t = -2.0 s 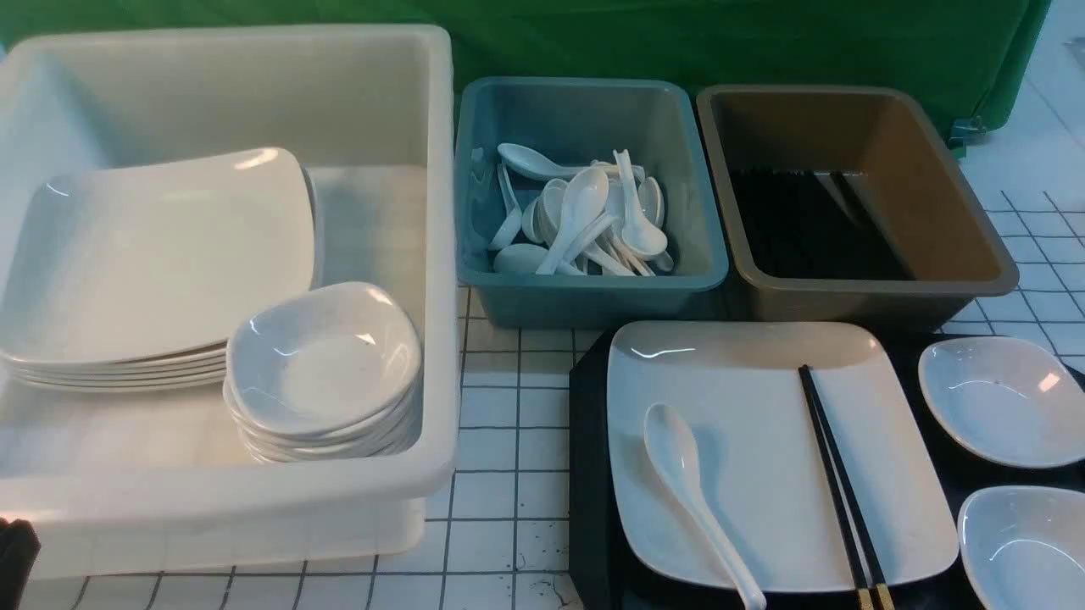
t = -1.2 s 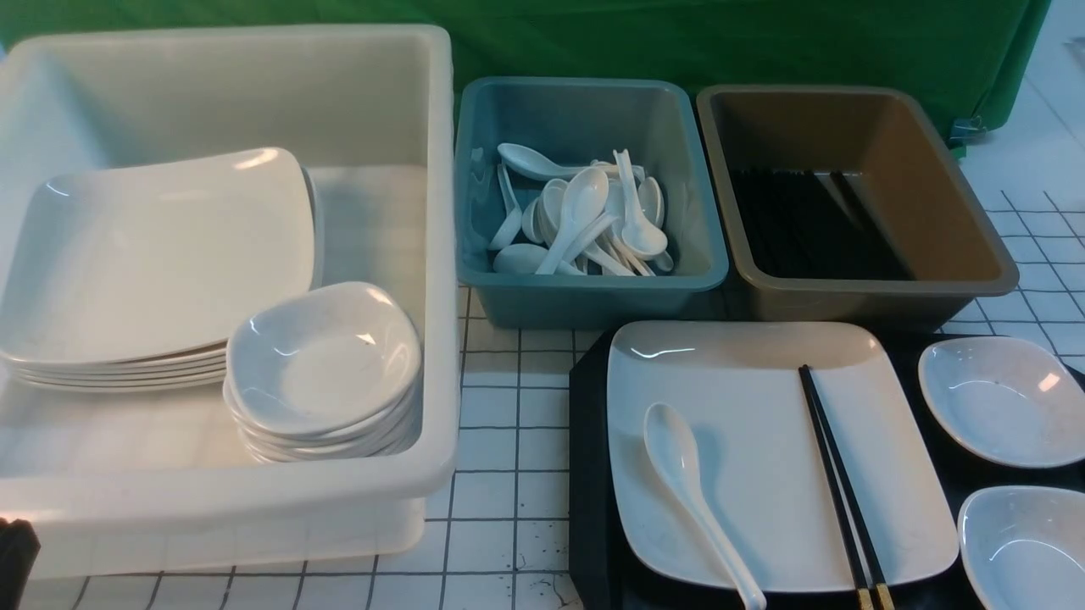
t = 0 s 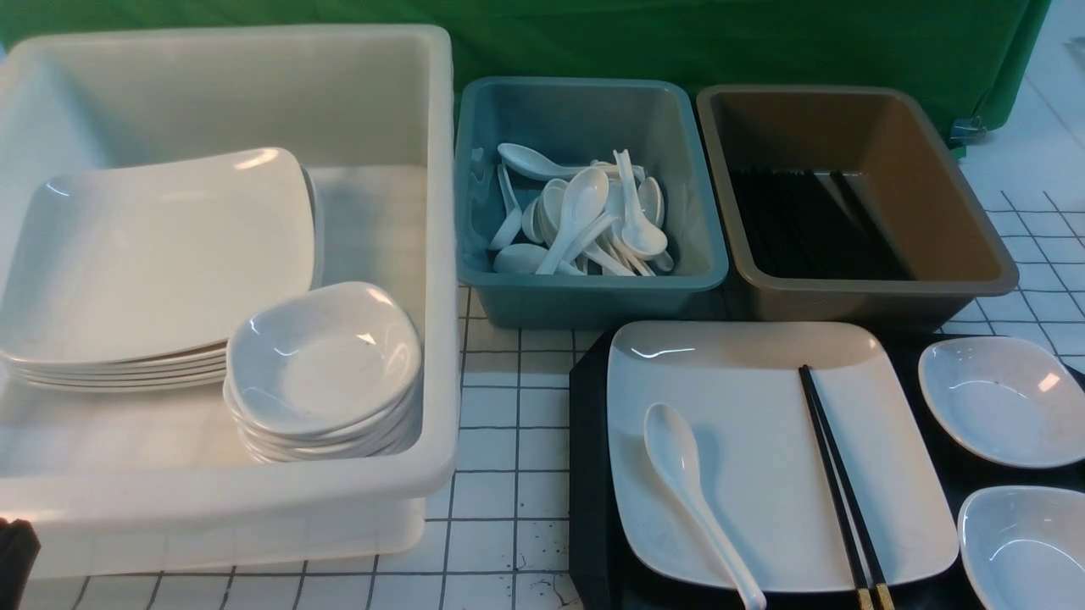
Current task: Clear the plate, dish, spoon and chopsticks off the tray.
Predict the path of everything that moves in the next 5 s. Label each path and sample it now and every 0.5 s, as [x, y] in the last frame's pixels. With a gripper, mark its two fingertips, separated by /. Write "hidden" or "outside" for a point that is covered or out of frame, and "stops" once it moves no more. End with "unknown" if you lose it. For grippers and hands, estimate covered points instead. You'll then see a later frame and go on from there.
black chopsticks: [846, 491] [846, 491] [846, 491] [846, 491] [846, 491] [846, 491] [853, 491] [902, 305] [842, 222] [794, 167] [797, 224]
robot's right gripper: outside outside outside [947, 586]/[986, 581] [840, 544]/[904, 527] [835, 581]/[889, 566] [876, 592]/[894, 587] [902, 391]/[921, 386] [844, 174]/[860, 174] [779, 196]/[806, 195] [829, 169]/[861, 168]

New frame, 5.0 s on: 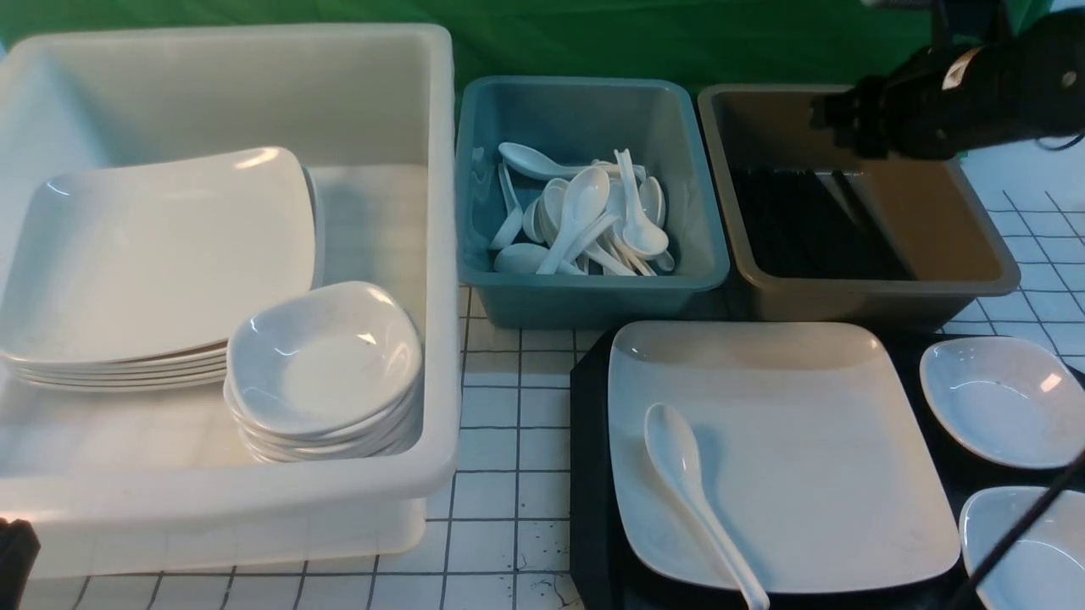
robot's left gripper: [12, 534]/[18, 534] [12, 534]/[18, 534] [12, 534]/[18, 534] [12, 534]/[17, 534] [6, 533]/[11, 534] [22, 507]/[25, 505] [15, 493]/[14, 490] outside [381, 370]/[384, 368] [573, 504]/[577, 505] [708, 513]/[760, 519]
robot's right gripper: [829, 169]/[861, 168] [1017, 159]/[1025, 159] outside outside outside outside outside outside outside outside outside

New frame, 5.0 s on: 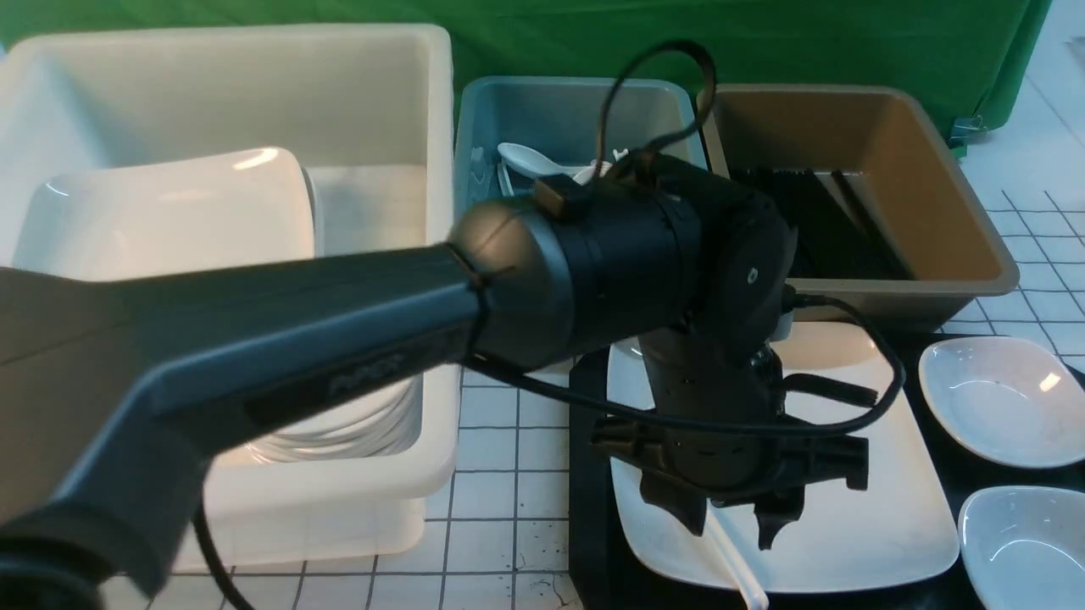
white soup spoon: [693, 493] [693, 493] [704, 503] [659, 363] [614, 222] [570, 81] [563, 144] [557, 206] [556, 219] stops
robot's left gripper: [708, 513]/[760, 519] [699, 522]/[768, 517] [697, 541]/[750, 535] [716, 543]/[722, 543] [706, 307]/[710, 306] [559, 122]/[567, 120] [550, 137]/[604, 126] [623, 39]/[624, 39] [631, 557]/[647, 559] [616, 539]/[684, 542] [635, 538]/[694, 537]

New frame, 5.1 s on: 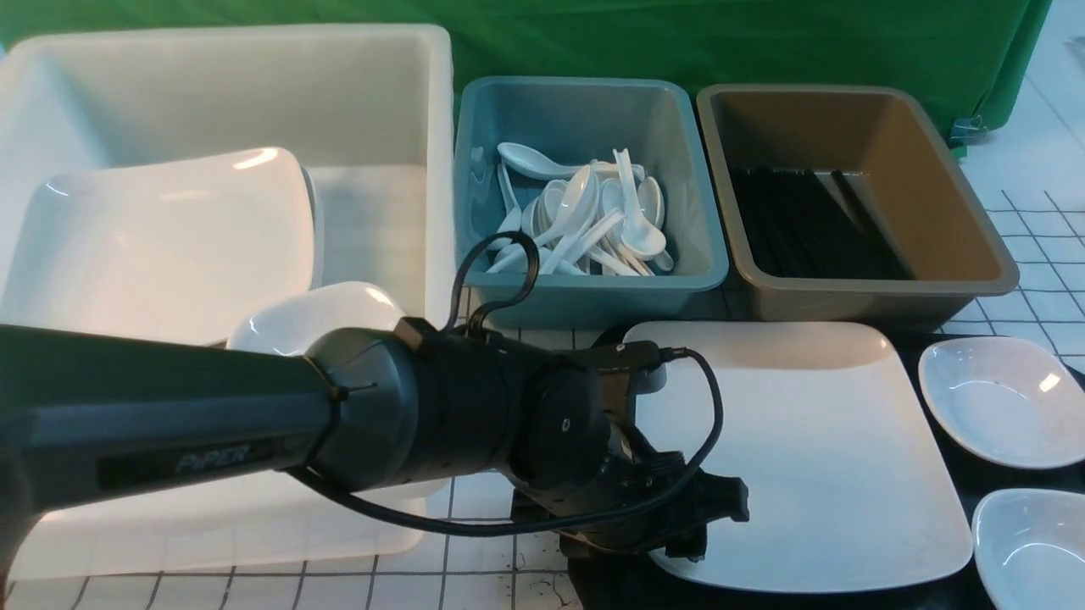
white square plate: [788, 459] [790, 459] [790, 458] [780, 455] [771, 452] [762, 441] [760, 439] [754, 406] [645, 216] [272, 53] [103, 98]
small white dish: [1007, 402] [1007, 402] [1008, 405] [1011, 416] [1015, 427] stops
robot's left gripper: [639, 536]/[696, 534] [626, 500]/[678, 495] [637, 518]/[682, 509] [644, 497]/[656, 496] [632, 432]/[635, 432] [623, 388]/[627, 388] [623, 365]/[627, 365] [623, 319]/[627, 320] [463, 82]/[467, 81] outside outside

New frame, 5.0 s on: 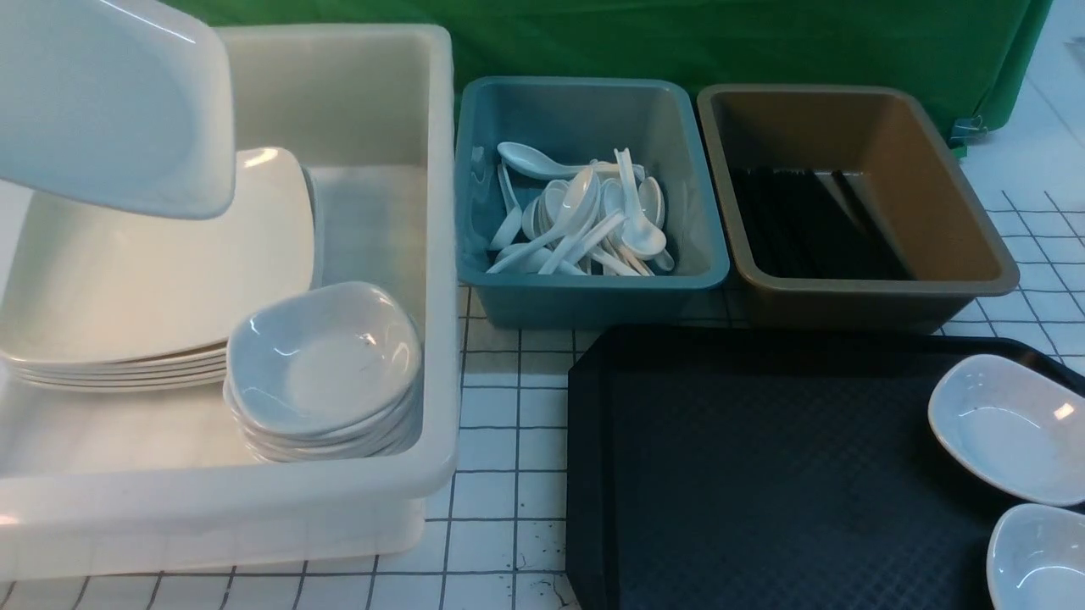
white square plate: [93, 102] [116, 172] [141, 206] [147, 223] [153, 235] [161, 251] stops
robot's left gripper: outside outside outside outside outside/[10, 242] [7, 220]/[34, 199] [300, 235]/[300, 235] [318, 266]/[319, 266] [318, 256]/[319, 256] stops

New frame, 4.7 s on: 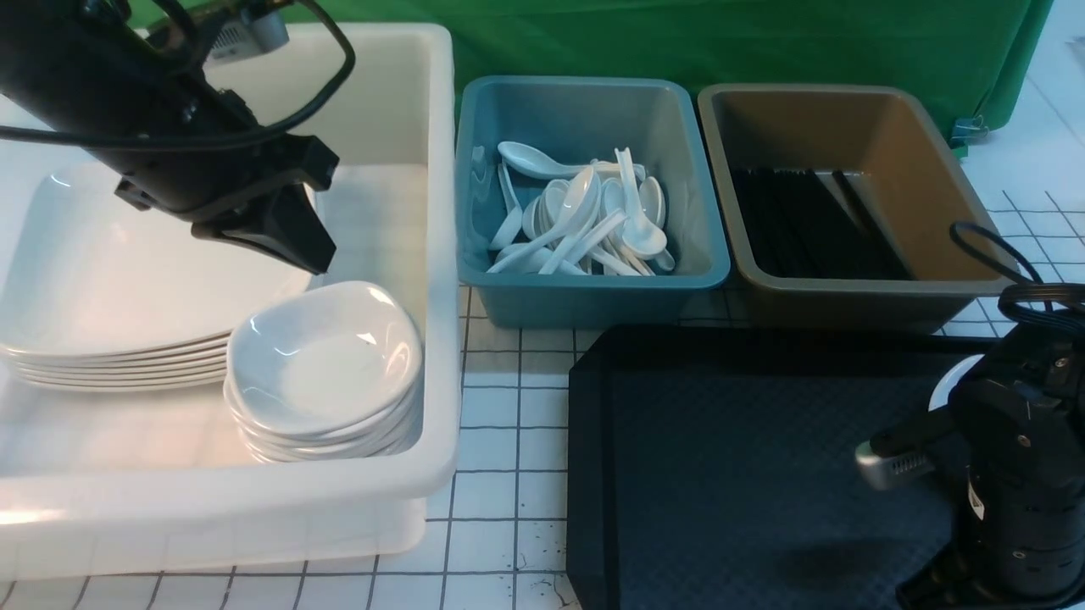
small white dish: hidden [1063, 563] [965, 404] [511, 222] [362, 267] [320, 349] stops
robot's left gripper: [318, 254]/[319, 254] [316, 255]/[317, 255] [317, 227]/[319, 227] [137, 146]/[138, 145] [89, 176]/[90, 175] [91, 173]/[92, 172] [91, 173]/[92, 172] [89, 160]/[91, 159] [94, 147]/[95, 146] stops
robot's right gripper: outside outside [1048, 544]/[1055, 540] [568, 304]/[572, 296] [372, 422]/[370, 411] [354, 416]/[343, 357] [640, 214]/[644, 204] [1022, 393]/[1036, 382] [950, 510]/[995, 468] [975, 495]/[991, 480] [925, 408]/[930, 404]

